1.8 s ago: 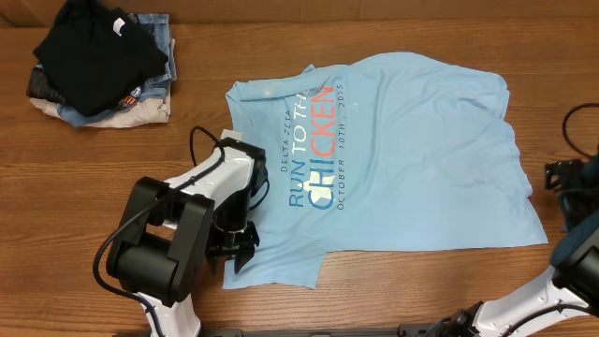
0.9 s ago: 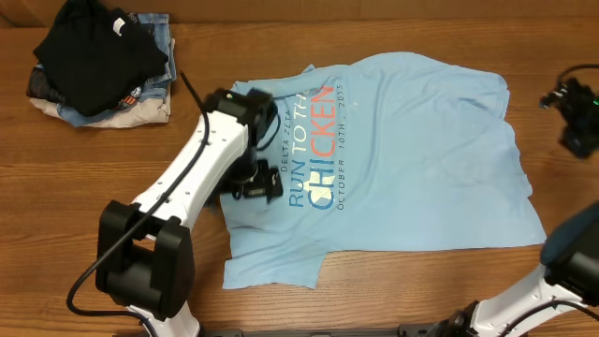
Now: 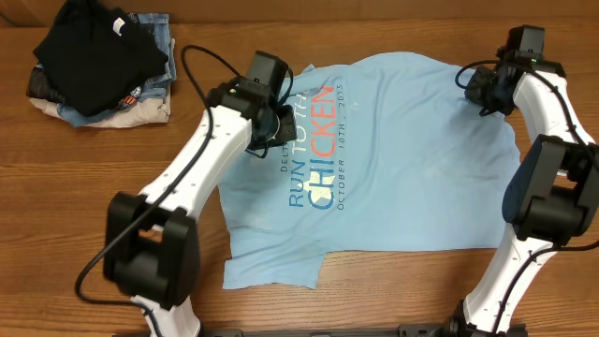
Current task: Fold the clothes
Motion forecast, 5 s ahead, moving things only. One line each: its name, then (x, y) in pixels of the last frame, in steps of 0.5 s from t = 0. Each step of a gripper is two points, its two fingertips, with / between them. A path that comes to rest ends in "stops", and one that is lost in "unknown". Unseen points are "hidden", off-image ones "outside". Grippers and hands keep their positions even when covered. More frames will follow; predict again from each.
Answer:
robot's left gripper: (281, 137)/(281, 137) (279, 157)/(279, 157) (268, 163)/(269, 163) (262, 162)/(264, 162) (259, 162)/(263, 162) (258, 163)/(262, 163) (247, 165)/(253, 165) (228, 126)/(272, 122) (228, 104)/(271, 106) (231, 80)/(269, 86) (238, 68)/(276, 75)
robot's right gripper: (474, 96)/(477, 97) (487, 92)/(489, 93) (501, 87)/(504, 88) (518, 96)/(518, 96) (483, 82)/(483, 82) (483, 91)/(483, 91) (498, 85)/(503, 88) (478, 26)/(514, 50) (426, 26)/(459, 49) (431, 38)/(464, 63) (423, 70)/(456, 92)

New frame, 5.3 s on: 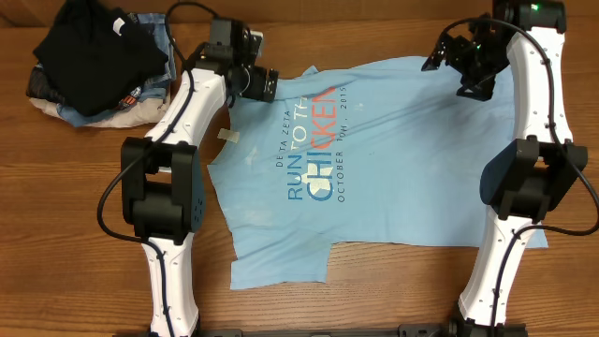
robot's left gripper: (237, 81)/(275, 87) (210, 48)/(260, 53) (189, 117)/(243, 114) (134, 180)/(199, 168) (159, 264)/(213, 251) (203, 290)/(245, 273) (208, 286)/(247, 266) (222, 288)/(263, 274) (226, 286)/(258, 274) (240, 281)/(246, 278) (241, 281)/(244, 279)
robot's right gripper: (424, 72)/(458, 94) (456, 54)/(496, 81) (475, 54)/(519, 87) (484, 84)/(533, 118) (470, 137)/(519, 169) (480, 124)/(530, 157) (480, 113)/(526, 145) (534, 124)/(573, 165) (536, 126)/(574, 168) (547, 148)/(577, 193) (533, 185)/(552, 229)

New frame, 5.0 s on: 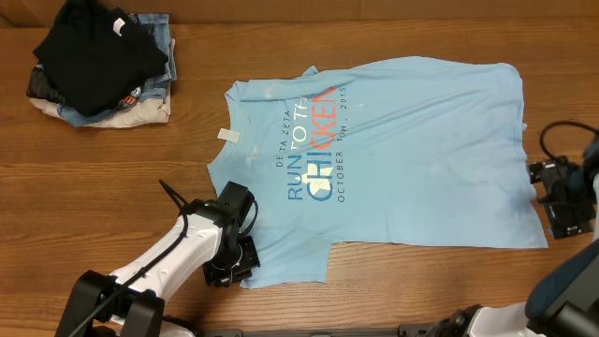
light blue printed T-shirt: (373, 165) (373, 165) (373, 165) (373, 165) (374, 165) (375, 165) (376, 166) (377, 165) (381, 166) (395, 176) (402, 185)
robot's left gripper: (241, 281)/(244, 279) (241, 281)/(243, 280) (241, 281)/(243, 280) (242, 281)/(243, 280) (242, 281)/(243, 280) (242, 281)/(242, 280) (245, 280)/(245, 280) (246, 266)/(246, 266) (241, 252)/(241, 252) (247, 237)/(247, 237) (195, 183)/(195, 183)
robot's right gripper: (533, 185)/(552, 229) (536, 198)/(549, 242) (533, 213)/(545, 257) (529, 221)/(541, 261) (527, 223)/(537, 258) (530, 232)/(534, 246) (530, 239)/(530, 239) (526, 241)/(526, 241) (545, 231)/(545, 231) (582, 212)/(583, 212) outside

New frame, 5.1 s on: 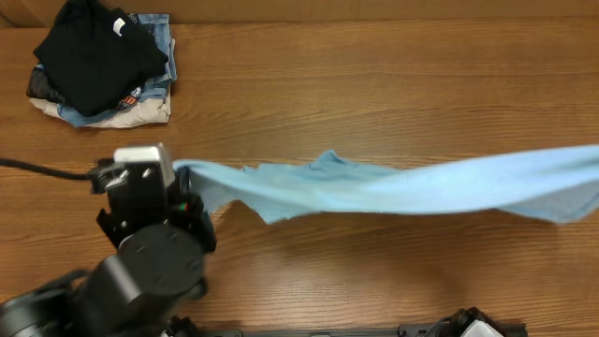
light blue printed T-shirt: (402, 187) (395, 168) (387, 148) stops
robot's left gripper: (185, 168)/(186, 168) (191, 54)/(192, 54) (182, 35)/(231, 31) (199, 66)/(250, 71) (204, 78)/(257, 86) (239, 135)/(277, 143) (259, 188)/(297, 196) (269, 217)/(301, 217) (265, 222)/(297, 218) (266, 226)/(296, 223) (272, 226)/(293, 223)
robot's right gripper: outside outside (512, 32)/(532, 60) (515, 41)/(547, 78) (504, 63)/(536, 103) (489, 92)/(523, 132) (496, 97)/(533, 136) (499, 92)/(537, 131) (500, 91)/(537, 129) (502, 92)/(541, 130) (504, 92)/(542, 131)

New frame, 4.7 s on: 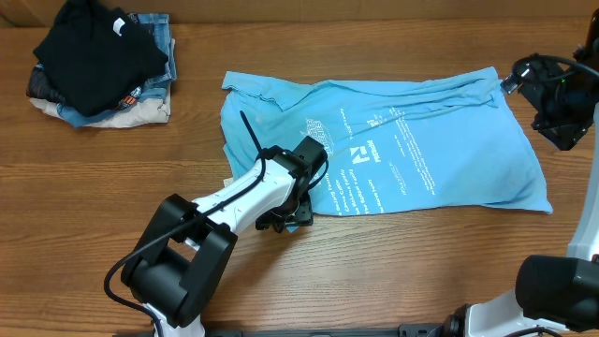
light blue printed T-shirt: (384, 147) (384, 147) (381, 149) (374, 151) (369, 154) (365, 156) (365, 156) (365, 156) (365, 156) (365, 157) (370, 160)
robot's left gripper: (269, 225)/(296, 221) (278, 225)/(289, 224) (268, 241)/(269, 241) (247, 243)/(247, 243) (228, 264)/(229, 264) (239, 250)/(239, 250) (240, 250)/(240, 250) (242, 248)/(242, 248) (241, 248)/(242, 248) (241, 249)/(241, 249) (240, 243)/(240, 243)
robot's right gripper: (503, 92)/(541, 130) (505, 93)/(544, 131) (511, 95)/(551, 132) (526, 110)/(564, 151) (527, 151)/(555, 194) (527, 171)/(554, 213) (512, 188)/(531, 229) (517, 211)/(529, 245) (519, 216)/(527, 240) (521, 227)/(521, 228) (560, 210)/(560, 210)

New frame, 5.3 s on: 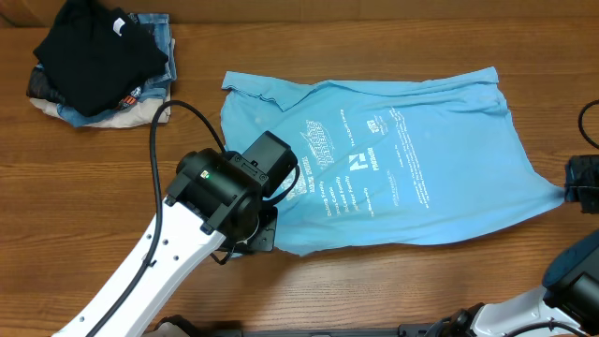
light blue printed T-shirt: (376, 163) (375, 167) (377, 170) (382, 177) (387, 181) (388, 179) (384, 171) (380, 164) stops
robot's left gripper: (246, 241)/(247, 241) (246, 264)/(246, 264) (248, 265)/(248, 266) (231, 286)/(231, 286) (231, 288)/(231, 288) (239, 259)/(240, 259) (242, 240)/(242, 240) (243, 206)/(244, 206) (249, 192)/(250, 192) (243, 179)/(244, 179) (214, 172)/(246, 166)
robot's right gripper: (570, 199)/(570, 199) (574, 197)/(574, 198) (571, 212)/(571, 213) (595, 229)/(595, 230) outside outside (597, 202)/(597, 203) (589, 202)/(589, 203) (579, 187)/(579, 187) (570, 188)/(570, 188) (566, 169)/(571, 199)

